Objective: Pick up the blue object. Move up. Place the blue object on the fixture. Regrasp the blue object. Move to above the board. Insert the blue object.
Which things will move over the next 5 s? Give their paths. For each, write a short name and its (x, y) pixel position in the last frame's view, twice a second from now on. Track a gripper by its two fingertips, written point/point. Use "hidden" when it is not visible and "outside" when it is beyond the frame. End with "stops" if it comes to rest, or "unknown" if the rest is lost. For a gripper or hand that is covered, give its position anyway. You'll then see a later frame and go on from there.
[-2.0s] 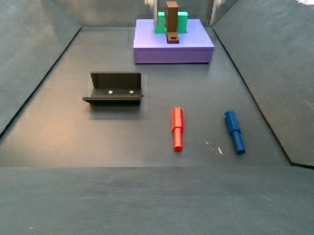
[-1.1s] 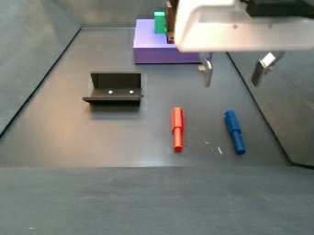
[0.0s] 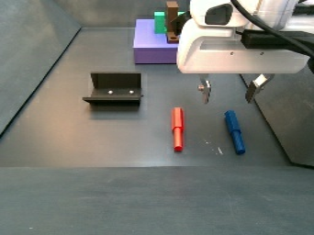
gripper: (204, 100)/(245, 100) (204, 101)/(245, 101) (205, 101)/(246, 102) (205, 101)/(244, 102) (203, 110)/(243, 110) (205, 113)/(245, 115) (206, 113)/(246, 116) (200, 111)/(240, 114) (202, 109)/(240, 111) (205, 113)/(244, 115) (209, 120)/(249, 122)

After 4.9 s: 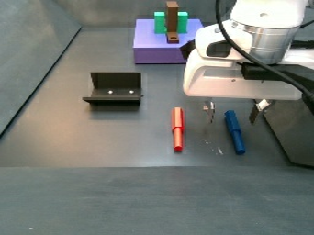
blue peg: (235, 131) (235, 131) (235, 131) (235, 131) (237, 130) (237, 128) (238, 127) (238, 125) (238, 116) (239, 107) (221, 94)
gripper: (208, 119)/(249, 121) (209, 121)/(249, 123) (211, 122)/(250, 124) (210, 121)/(249, 122) (220, 120)/(238, 121) (223, 117)/(241, 118) (223, 116)/(241, 117) (223, 115)/(241, 116) (229, 99)/(248, 100) (228, 99)/(247, 100) (208, 81)/(228, 83)

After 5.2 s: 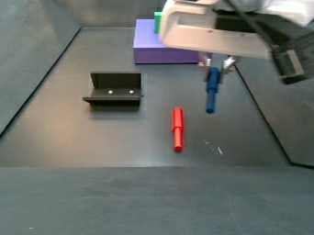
blue peg: (212, 89) (189, 77) (173, 65) (159, 62) (148, 70) (138, 69) (131, 66) (124, 73) (116, 75) stops
gripper: (200, 78)/(219, 81) (181, 67)/(199, 71) (166, 54)/(183, 57) (154, 51)/(170, 54) (141, 59)/(156, 62) (132, 57)/(148, 59) (124, 55)/(140, 56) (116, 61)/(131, 62) (109, 66)/(125, 66) (104, 61)/(119, 62) (104, 64)/(119, 65)

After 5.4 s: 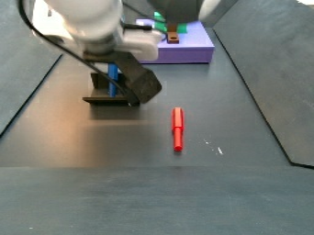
gripper: (93, 61)/(128, 64) (90, 57)/(125, 64) (69, 47)/(106, 59) (50, 39)/(88, 53) (38, 39)/(78, 54) (21, 19)/(63, 37) (19, 22)/(63, 36) (29, 28)/(73, 38) (53, 36)/(92, 44) (62, 48)/(100, 55) (63, 48)/(101, 55)

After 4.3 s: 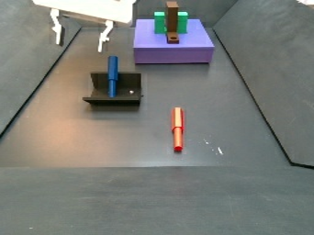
blue peg: (113, 76) (113, 76) (113, 76) (113, 76) (113, 76) (110, 76) (108, 76) (105, 75) (103, 73) (101, 72) (96, 54)
gripper: (59, 43)/(97, 51) (65, 53)/(103, 59) (58, 43)/(98, 49) (69, 45)/(110, 50) (77, 57)/(115, 62) (80, 65)/(118, 68) (86, 70)/(123, 73) (97, 72)/(113, 73) (97, 72)/(114, 73) (95, 70)/(112, 72) (86, 45)/(104, 47)

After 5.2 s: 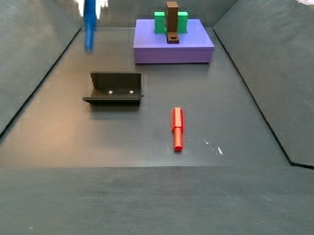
gripper: (79, 16)/(100, 19) outside outside outside outside outside outside outside outside outside outside

